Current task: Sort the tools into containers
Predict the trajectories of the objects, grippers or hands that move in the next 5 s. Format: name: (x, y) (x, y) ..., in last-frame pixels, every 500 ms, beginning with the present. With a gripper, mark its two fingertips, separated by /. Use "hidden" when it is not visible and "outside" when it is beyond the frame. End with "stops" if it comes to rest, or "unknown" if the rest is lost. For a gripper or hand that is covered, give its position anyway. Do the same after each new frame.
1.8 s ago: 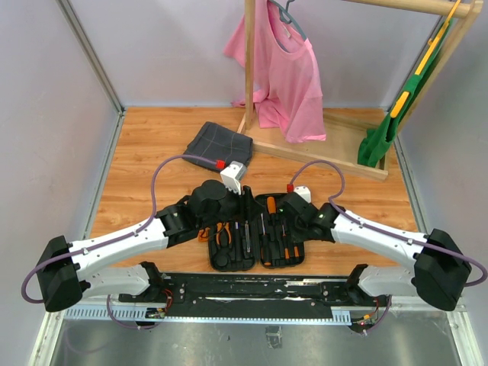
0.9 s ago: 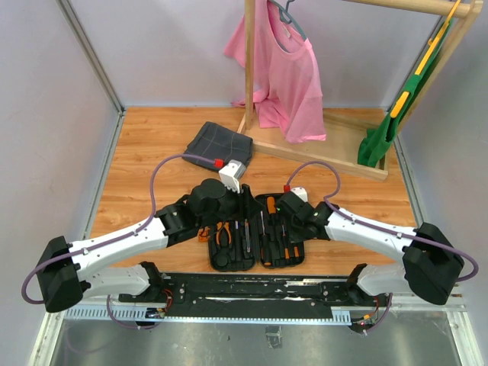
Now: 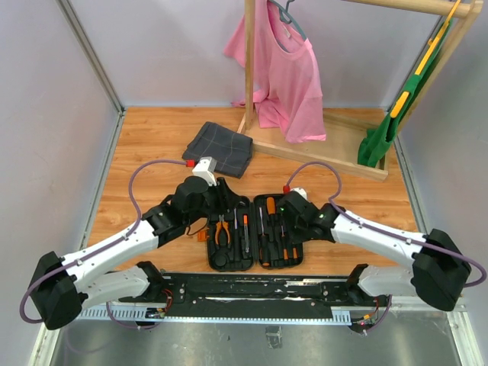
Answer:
black tool case: (255, 233) (255, 233) (255, 233) (255, 233) (257, 232) (261, 228) (266, 223) stops
robot's left gripper: (231, 197)/(240, 197) (217, 204)/(229, 203) (211, 220)/(224, 218) (206, 227)/(220, 225) (208, 232)/(222, 231) (217, 225)/(230, 223) (222, 218)/(235, 217) (219, 214)/(233, 213) (213, 215)/(222, 214) (213, 218)/(216, 218) (217, 218)/(218, 217)
robot's right gripper: (289, 238)/(293, 237) (293, 213)/(308, 212) (296, 229)/(313, 230) (289, 231)/(303, 231) (290, 232)/(300, 233) (295, 230)/(305, 231) (301, 224)/(311, 226) stops

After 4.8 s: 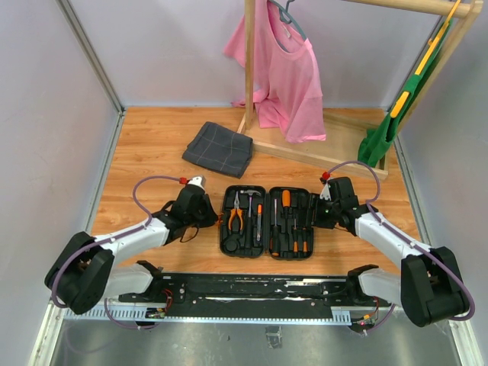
black tool case: (266, 223) (267, 221) (268, 220) (266, 217) (262, 214) (255, 215) (250, 216) (252, 215) (269, 218) stops
robot's right gripper: (299, 222)/(310, 223) (298, 222)/(311, 224) (298, 219)/(311, 221) (297, 214)/(309, 215) (291, 203)/(300, 204) (269, 199)/(278, 198) (249, 194)/(258, 193) (242, 181)/(250, 179) (272, 180)/(286, 178) (316, 204)/(335, 210) (304, 211)/(318, 220)

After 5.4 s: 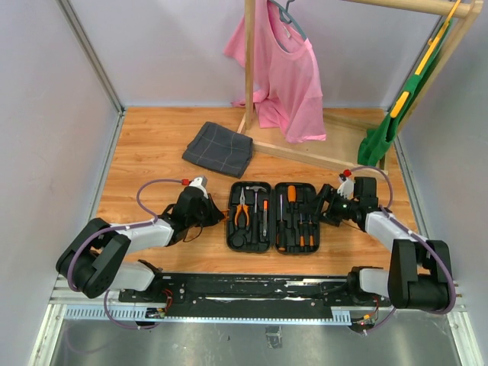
black tool case: (273, 217) (271, 214) (264, 212) (255, 212) (253, 213) (251, 213) (253, 213) (256, 213) (259, 213) stops
robot's left gripper: (224, 216)/(224, 216) (225, 214)/(225, 214) (226, 214)/(226, 214) (225, 214)/(225, 214) (224, 217)/(224, 217) (219, 217)/(222, 217) (212, 219)/(227, 216) (219, 222)/(231, 220) (232, 230)/(242, 229) (242, 233)/(255, 234) (228, 227)/(247, 222)
robot's right gripper: (301, 210)/(313, 217) (302, 198)/(313, 202) (281, 191)/(291, 191) (249, 192)/(259, 190) (247, 188)/(259, 186) (257, 200)/(275, 196) (252, 213)/(273, 207) (256, 212)/(279, 206) (259, 208)/(281, 202) (268, 204)/(291, 198) (269, 205)/(291, 198)

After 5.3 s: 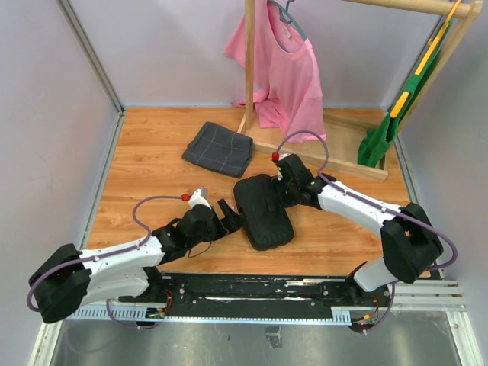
black tool case: (263, 212) (264, 212) (265, 212) (265, 212) (266, 211) (271, 210) (275, 208) stops
robot's left gripper: (226, 228)/(245, 220) (229, 229)/(248, 218) (235, 225)/(248, 217) (230, 223)/(243, 218) (218, 216)/(237, 220) (227, 218)/(244, 227) (241, 215)/(260, 227) (243, 218)/(259, 230) (248, 221)/(259, 229) stops
robot's right gripper: (268, 206)/(291, 199) (267, 207)/(290, 200) (267, 208)/(289, 201) (268, 208)/(291, 201) (274, 209)/(297, 201) (276, 212)/(299, 203) (282, 212)/(306, 204) stops

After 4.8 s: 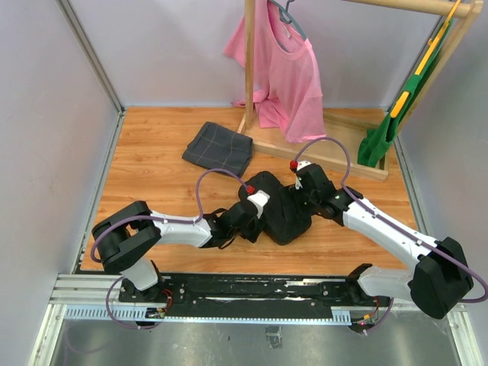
black tool case: (275, 208) (274, 209) (270, 211) (269, 213) (268, 214) (267, 213) (267, 211) (266, 209) stops
robot's left gripper: (250, 223)/(262, 232) (249, 226)/(257, 231) (243, 227)/(252, 233) (243, 227)/(251, 233) (243, 230)/(251, 236) (243, 231)/(251, 237) (243, 231)/(251, 237) (241, 229)/(249, 235) (241, 228)/(249, 234) (240, 226)/(251, 233) (239, 223)/(253, 232)
robot's right gripper: (284, 213)/(308, 206) (284, 213)/(308, 206) (283, 212)/(307, 205) (284, 205)/(307, 198) (279, 203)/(300, 191) (264, 236)/(275, 210) (256, 248)/(260, 221) (246, 243)/(251, 220) (247, 232)/(254, 212) (246, 229)/(255, 209) (245, 228)/(255, 208)

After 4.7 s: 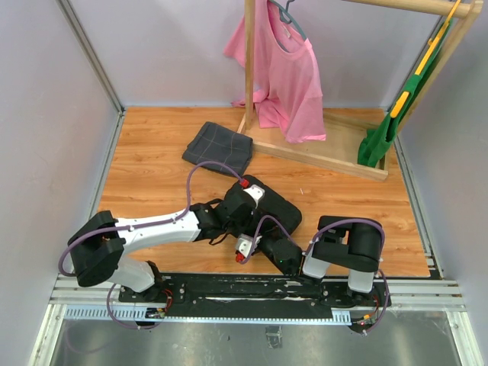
robot's left gripper: (241, 224)/(253, 232) (238, 219)/(254, 228) (232, 215)/(250, 223) (230, 216)/(248, 224) (227, 218)/(245, 223) (218, 221)/(236, 220) (211, 223)/(227, 220) (218, 217)/(234, 215) (220, 211)/(236, 209) (217, 218)/(231, 216) (224, 218)/(234, 216)
robot's right gripper: (246, 228)/(255, 208) (245, 227)/(255, 208) (243, 226)/(255, 207) (244, 229)/(259, 208) (247, 227)/(266, 206) (272, 202)/(295, 189) (273, 203)/(295, 197) (271, 209)/(291, 204) (278, 213)/(299, 208) (277, 206)/(298, 200) (268, 201)/(289, 195)

